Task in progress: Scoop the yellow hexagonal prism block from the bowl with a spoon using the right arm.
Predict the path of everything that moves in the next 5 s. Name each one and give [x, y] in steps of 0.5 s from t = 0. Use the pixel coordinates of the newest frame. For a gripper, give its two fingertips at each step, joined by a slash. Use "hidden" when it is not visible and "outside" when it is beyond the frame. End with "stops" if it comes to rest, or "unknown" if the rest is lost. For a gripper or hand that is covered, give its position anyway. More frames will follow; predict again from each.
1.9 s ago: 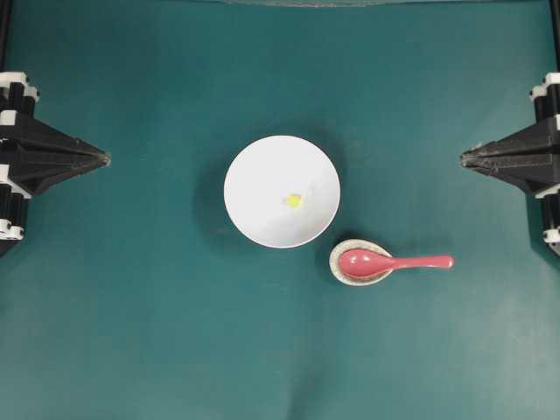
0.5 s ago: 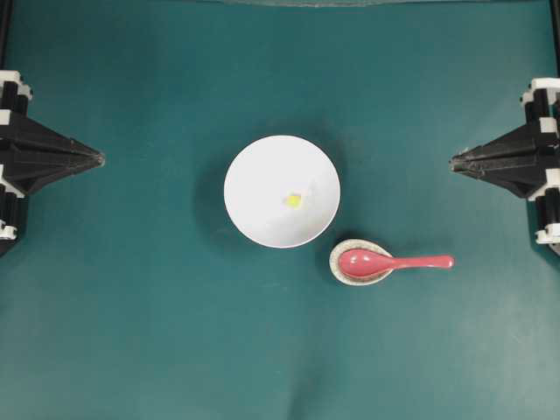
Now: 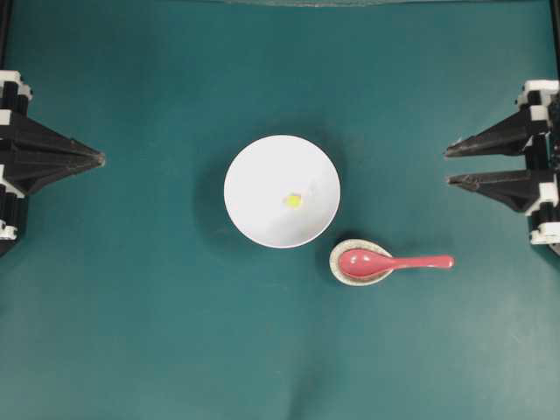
red spoon: [393, 262] [393, 262] [393, 262] [393, 262] [393, 262] [393, 262] [393, 262] [392, 262] [391, 263] [380, 251] [355, 219]
robot's left gripper: [85, 158]/[85, 167] [86, 158]/[85, 168] [89, 162]/[89, 171] [91, 163]/[90, 172] [92, 163]/[92, 172] [93, 163]/[92, 172] [93, 160]/[92, 169] [98, 158]/[98, 167] stops
robot's right gripper: [457, 195]/[452, 139] [423, 207]/[421, 156] [409, 229]/[407, 182] [417, 261]/[414, 217] [413, 280]/[410, 237] [411, 281]/[409, 239] [411, 281]/[408, 239] [410, 277]/[408, 243] [408, 276]/[406, 247] [404, 270]/[401, 240] [376, 233]/[376, 202]

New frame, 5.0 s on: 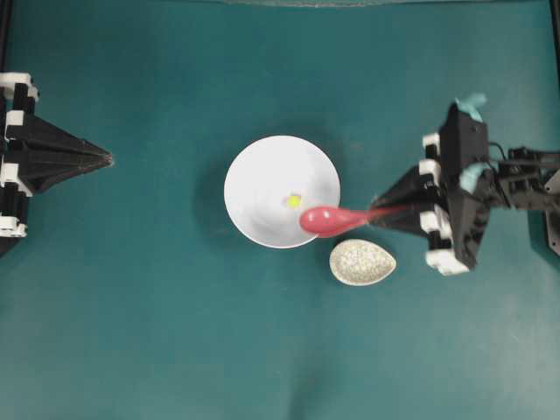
red spoon: [353, 217] [337, 195] [326, 187] [331, 188] [332, 188] [313, 187] [295, 184] [284, 179] [289, 175] [326, 186] [331, 192]
yellow hexagonal block: [294, 200] [294, 200] [294, 200] [294, 200] [295, 200] [286, 208] [280, 213] stops
robot's right gripper: [374, 230]/[375, 199] [352, 193]/[356, 164] [339, 199]/[343, 172] [343, 201]/[347, 173] [346, 194]/[351, 167] [326, 195]/[332, 168] [300, 192]/[306, 165] [292, 187]/[298, 160] [298, 182]/[304, 153] [343, 199]/[351, 172] [349, 204]/[358, 177]

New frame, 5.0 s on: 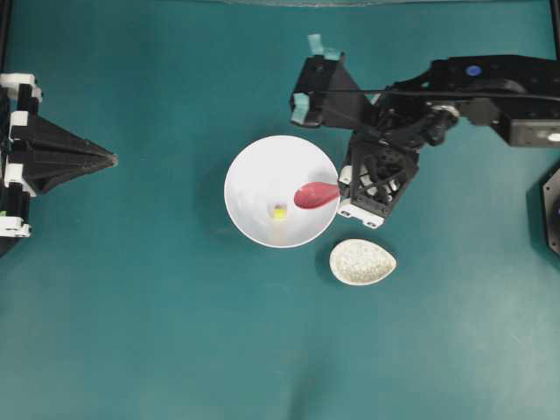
red spoon: [332, 192] [324, 195] [325, 201] [304, 197] [288, 192] [278, 191] [276, 190] [279, 189] [285, 188] [292, 186] [300, 184]
yellow hexagonal block: [280, 213] [280, 213] [280, 213] [267, 205] [250, 196] [240, 193] [239, 192] [245, 190] [252, 188] [259, 186] [267, 183]
robot's right gripper: [349, 204]/[358, 177] [339, 207]/[349, 180] [338, 213]/[347, 187] [313, 213]/[322, 187] [292, 204]/[301, 177] [279, 199]/[287, 172] [275, 198]/[283, 171] [280, 198]/[289, 171] [293, 197]/[301, 171] [302, 197]/[310, 169] [313, 197]/[320, 169]

